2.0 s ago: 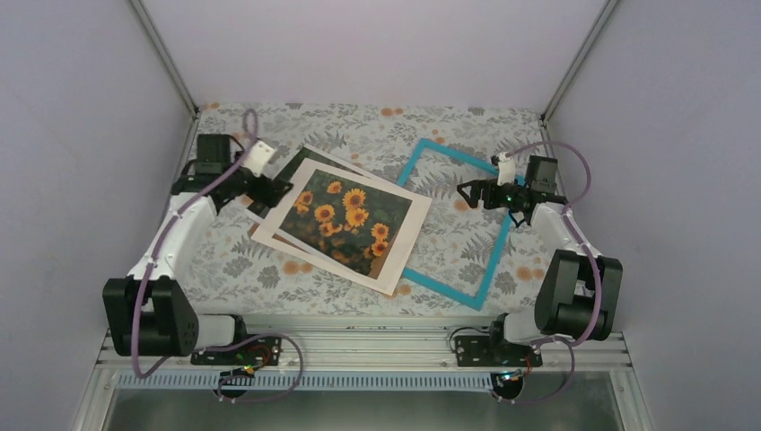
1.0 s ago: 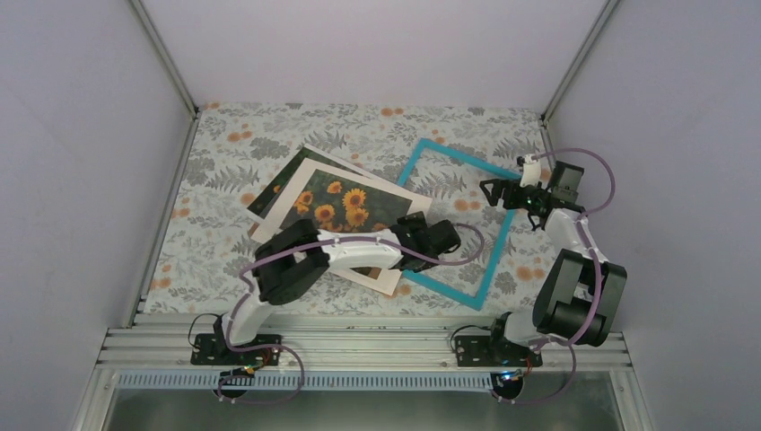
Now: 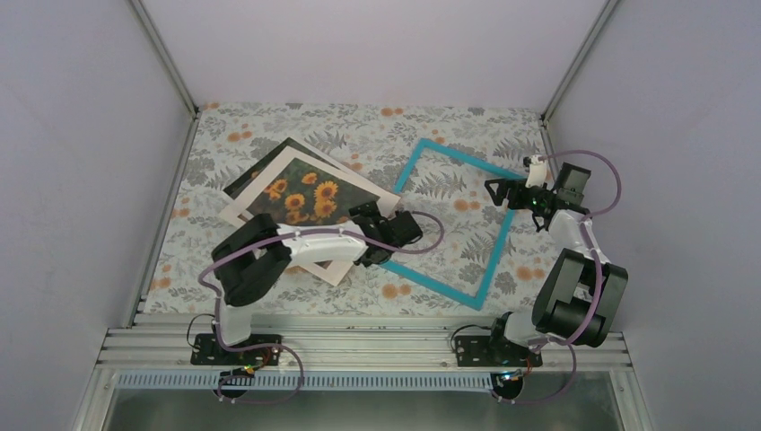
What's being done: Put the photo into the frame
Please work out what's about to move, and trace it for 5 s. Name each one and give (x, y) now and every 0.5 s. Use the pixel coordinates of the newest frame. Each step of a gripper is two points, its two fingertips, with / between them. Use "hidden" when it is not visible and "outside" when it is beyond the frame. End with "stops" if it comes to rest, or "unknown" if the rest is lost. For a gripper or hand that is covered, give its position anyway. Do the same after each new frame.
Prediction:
blue and wood picture frame: (446, 219) (446, 219) (446, 219) (446, 219) (446, 219) (445, 218) (443, 212) (448, 170) (433, 152) (427, 150) (425, 156)
cream mat board: (310, 210) (273, 212) stops
sunflower photo: (307, 201) (273, 202) stops
brown backing board: (308, 208) (273, 210) stops
clear pane: (309, 207) (273, 209) stops
robot's left gripper: (362, 205)/(374, 236) (311, 221)/(317, 256) (285, 218)/(291, 254) (370, 194)/(376, 230) (404, 242)/(394, 273) (403, 259)/(396, 275) (403, 262)/(401, 268) (417, 200)/(415, 206) (398, 189)/(397, 195) (393, 196)/(392, 201) (394, 196)/(393, 201)
robot's right gripper: (486, 182)/(513, 182) (486, 183)/(512, 182) (486, 182)/(512, 182) (489, 181)/(514, 184) (489, 183)/(510, 187) (487, 182)/(507, 182) (485, 189)/(502, 184) (493, 184)/(520, 148) (496, 201)/(522, 156) (494, 225)/(504, 185) (472, 211)/(474, 181)

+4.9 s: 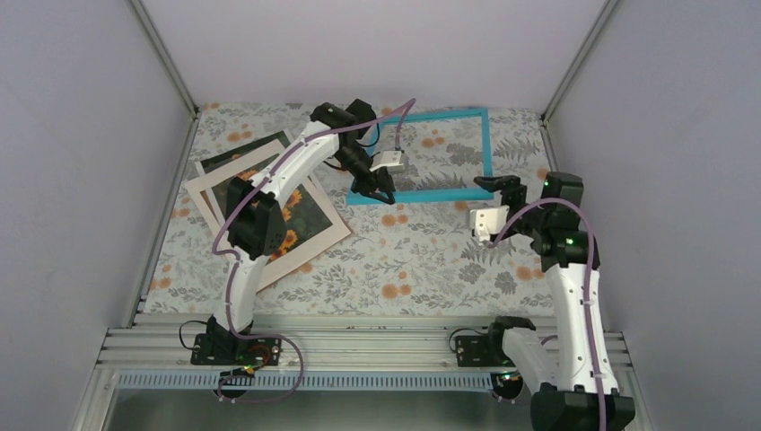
blue and wood picture frame: (424, 156) (425, 156) (422, 152) (411, 141) (401, 151) (391, 163) (383, 173) (382, 163) (388, 164) (406, 193) (409, 207)
robot's left gripper: (394, 196)/(393, 201) (396, 196)/(395, 201) (397, 187)/(396, 195) (331, 103)/(341, 141) (319, 116)/(326, 158) (304, 125)/(309, 166) (316, 156)/(316, 163) (319, 148)/(320, 153) (339, 161)/(341, 162) (359, 187)/(362, 186) (354, 203)/(360, 201)
robot's right gripper: (475, 213)/(477, 180) (463, 199)/(463, 180) (460, 184)/(460, 178) (462, 167)/(464, 159) (458, 166)/(461, 158) (455, 185)/(457, 176) (453, 191)/(455, 182) (449, 171)/(479, 117) (437, 165)/(460, 138) (479, 196)/(492, 201) (475, 219)/(486, 229)

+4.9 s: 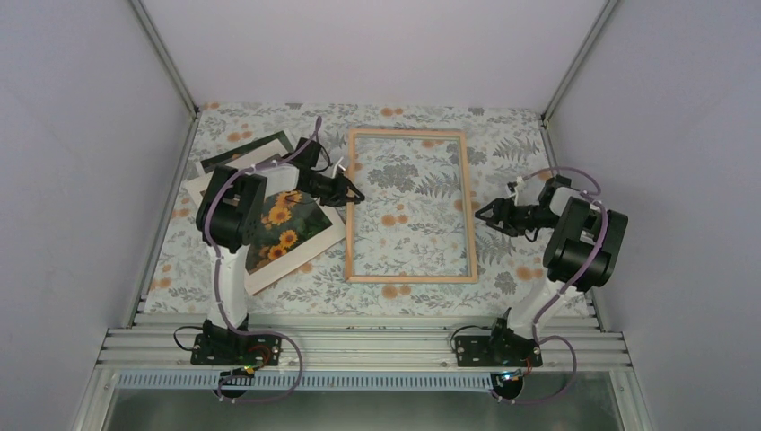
cream mat board: (268, 213) (267, 213) (261, 216) (259, 218) (259, 218) (265, 210) (273, 197) (275, 193) (275, 193) (273, 192) (262, 192)
sunflower photo: (268, 202) (268, 202) (262, 205) (260, 207) (260, 207) (267, 200) (276, 189) (278, 186) stops
brown backing board: (268, 211) (268, 211) (262, 214) (260, 215) (260, 215) (266, 210) (274, 201) (276, 198) (276, 198) (274, 196) (268, 195)
clear pane: (268, 210) (268, 210) (262, 212) (260, 214) (260, 214) (266, 206) (274, 194) (276, 191) (276, 190) (275, 189) (268, 188)
robot's left gripper: (359, 201)/(363, 199) (338, 194)/(353, 195) (325, 195)/(343, 200) (271, 184)/(299, 196) (188, 224)/(222, 220) (199, 212)/(227, 209) (218, 160)/(242, 163) (269, 148)/(296, 167) (305, 178)/(328, 200) (327, 184)/(348, 207) (304, 190)/(325, 213)

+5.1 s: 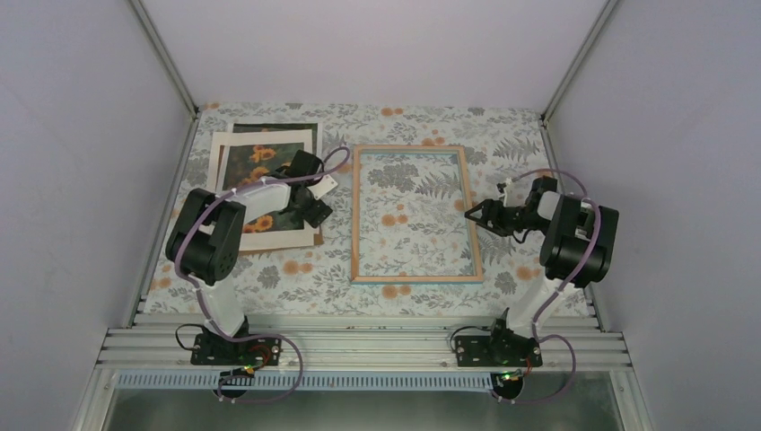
blue and wood picture frame: (415, 214) (410, 214) (406, 212) (401, 210) stops
robot's left gripper: (303, 194)/(324, 216) (334, 206)/(352, 221) (341, 202)/(352, 209) (314, 178)/(338, 192) (232, 165)/(261, 170) (209, 178)/(237, 177) (208, 177)/(235, 175) (215, 184)/(240, 182) stops
robot's right gripper: (466, 214)/(478, 223) (460, 215)/(471, 223) (457, 213)/(465, 220) (459, 190)/(470, 197) (379, 163)/(392, 164) (320, 165)/(334, 173) (317, 164)/(331, 174) (316, 162)/(332, 172) (310, 161)/(324, 171) (313, 163)/(321, 169) (309, 153)/(316, 158)

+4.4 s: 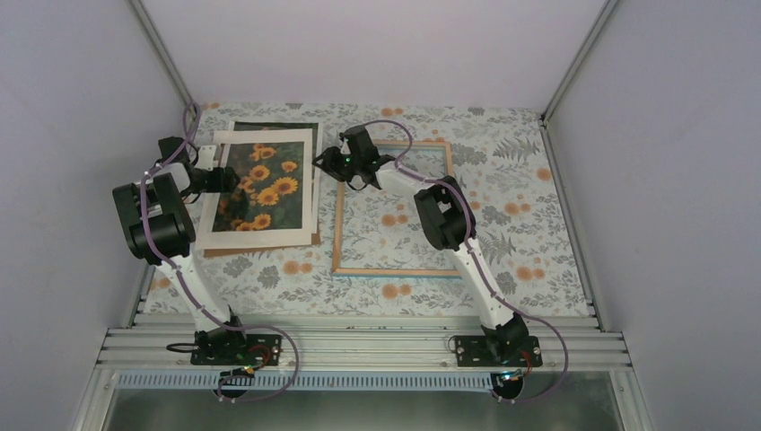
blue and wood picture frame: (397, 210) (397, 210) (397, 209) (398, 209) (398, 209) (403, 209) (410, 207) (417, 205) stops
robot's left gripper: (216, 181)/(240, 180) (216, 181)/(240, 181) (244, 183)/(266, 186) (255, 187)/(277, 191) (248, 181)/(272, 186) (243, 179)/(269, 184) (229, 177)/(254, 179) (233, 180)/(256, 181) (235, 180)/(258, 181) stops
robot's right gripper: (313, 163)/(321, 169) (311, 157)/(318, 162) (315, 153)/(321, 158) (346, 154)/(354, 160) (300, 188)/(319, 196) (316, 195)/(337, 204) (320, 184)/(341, 192) (312, 176)/(329, 185) (318, 179)/(324, 185) (316, 173)/(319, 176) (313, 176)/(315, 181)

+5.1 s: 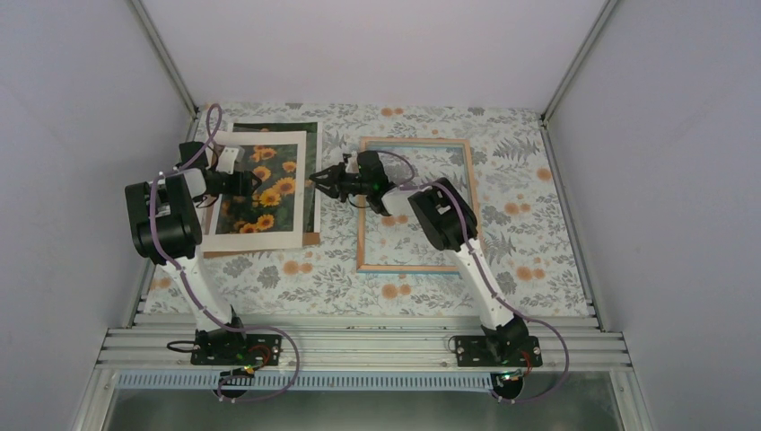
clear pane: (264, 187) (263, 187) (266, 187) (292, 185) (344, 193) (387, 199) (404, 202) (411, 204) (414, 206) stops
robot's left gripper: (242, 181)/(261, 183) (245, 181)/(263, 183) (240, 177)/(266, 180) (235, 155)/(263, 162) (271, 170)/(296, 181) (285, 175)/(309, 189) (287, 179)/(310, 192) stops
robot's right gripper: (310, 178)/(312, 183) (302, 174)/(305, 181) (304, 179)/(305, 179) (332, 162)/(333, 162) (390, 173)/(390, 173) (427, 184)/(427, 184) (444, 189)/(444, 189) (447, 194)/(447, 194) (447, 194)/(447, 195) (449, 196)/(450, 196) (453, 197)/(454, 197)

